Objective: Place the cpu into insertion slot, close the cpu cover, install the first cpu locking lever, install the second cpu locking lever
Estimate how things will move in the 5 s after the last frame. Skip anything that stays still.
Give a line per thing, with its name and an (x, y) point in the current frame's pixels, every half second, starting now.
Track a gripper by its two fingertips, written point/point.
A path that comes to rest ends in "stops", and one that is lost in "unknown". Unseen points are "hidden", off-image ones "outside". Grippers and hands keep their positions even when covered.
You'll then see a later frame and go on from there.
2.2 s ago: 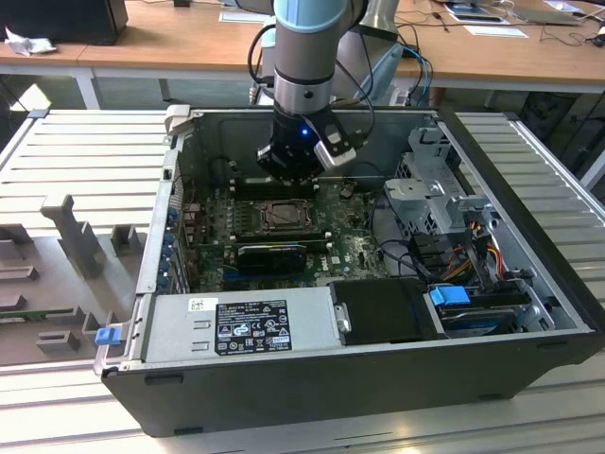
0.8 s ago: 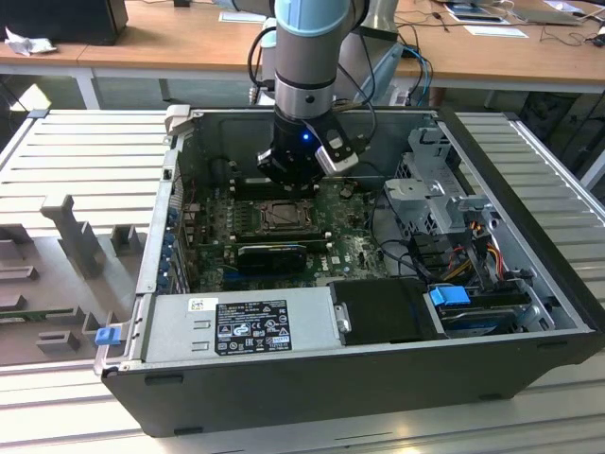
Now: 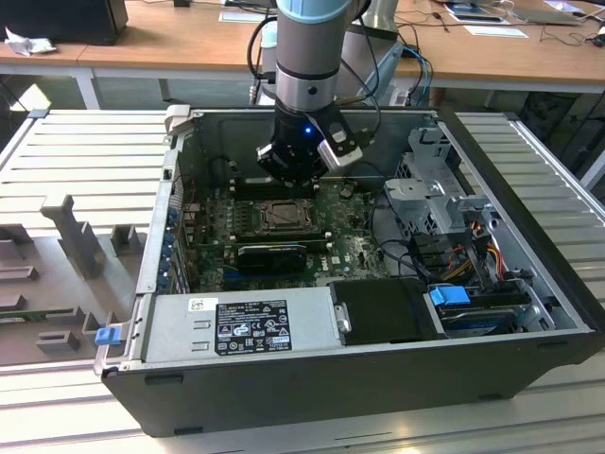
gripper: (296, 197)/(296, 197) (296, 199)/(296, 199) (297, 202)/(297, 202) (297, 205)/(297, 205) (298, 204)/(297, 204) (298, 201)/(298, 201) (298, 202)/(298, 202) (299, 206)/(298, 206) (299, 209)/(298, 209) stops

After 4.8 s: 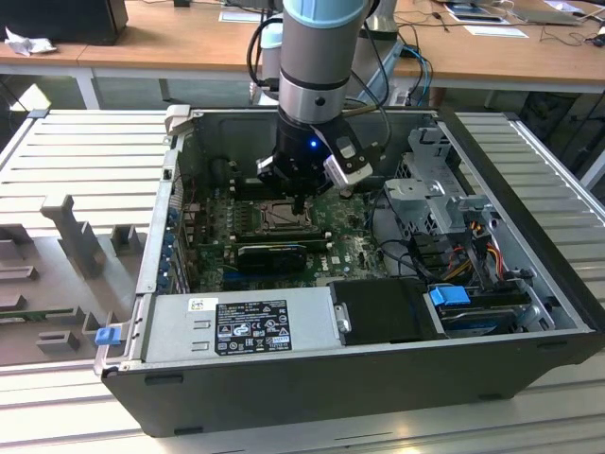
gripper: (297, 212)/(297, 212) (297, 215)/(297, 215) (297, 221)/(297, 221) (292, 224)/(292, 224) (286, 219)/(285, 219) (280, 221)/(280, 221) (279, 226)/(279, 226) (276, 231)/(276, 231) (271, 230)/(270, 230) (264, 229)/(263, 229) (261, 230)/(261, 230)

